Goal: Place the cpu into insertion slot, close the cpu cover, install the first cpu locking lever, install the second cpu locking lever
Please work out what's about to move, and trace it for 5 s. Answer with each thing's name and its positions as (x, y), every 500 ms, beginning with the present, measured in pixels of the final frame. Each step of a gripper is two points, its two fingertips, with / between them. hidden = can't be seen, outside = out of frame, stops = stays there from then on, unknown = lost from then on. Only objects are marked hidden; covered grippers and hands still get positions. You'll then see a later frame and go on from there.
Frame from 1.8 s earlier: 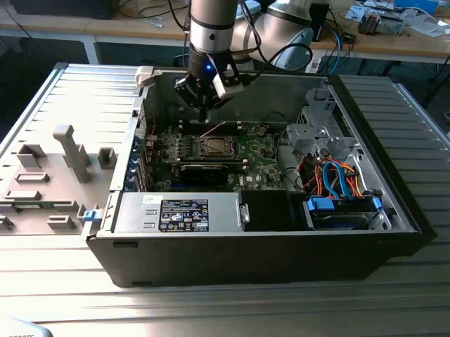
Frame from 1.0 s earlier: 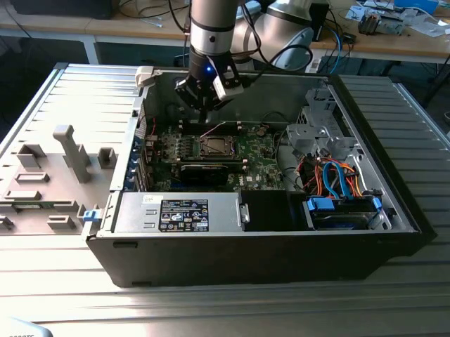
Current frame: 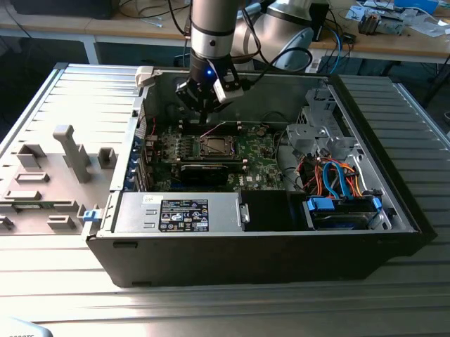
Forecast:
gripper: (203, 123)/(203, 123) (203, 124)/(203, 124) (204, 125)/(203, 125) (204, 126)/(203, 126) (204, 127)/(204, 127) (204, 127)/(204, 127) (205, 129)/(204, 129) (215, 133)/(214, 132) (216, 133)/(216, 133) (214, 133)/(213, 133) (207, 133)/(207, 133)

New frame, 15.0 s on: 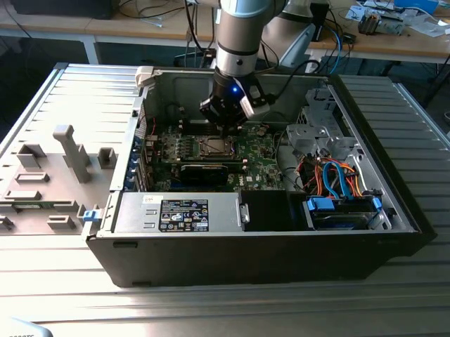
gripper: (224, 136)/(224, 136) (224, 140)/(224, 140) (225, 141)/(225, 141) (225, 139)/(225, 139) (225, 139)/(225, 139) (225, 139)/(225, 139) (225, 140)/(225, 140) (225, 140)/(225, 140) (225, 141)/(225, 141) (226, 143)/(225, 143) (226, 147)/(226, 147)

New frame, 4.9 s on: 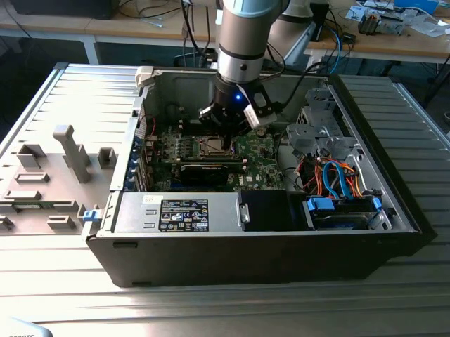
gripper: (226, 147)/(226, 147) (226, 149)/(226, 149) (226, 152)/(226, 152) (224, 151)/(223, 151) (220, 153)/(220, 153) (217, 154)/(217, 154) (213, 155)/(213, 155) (209, 156)/(209, 156) (205, 157)/(205, 157) (201, 157)/(201, 157) (198, 157)/(198, 157)

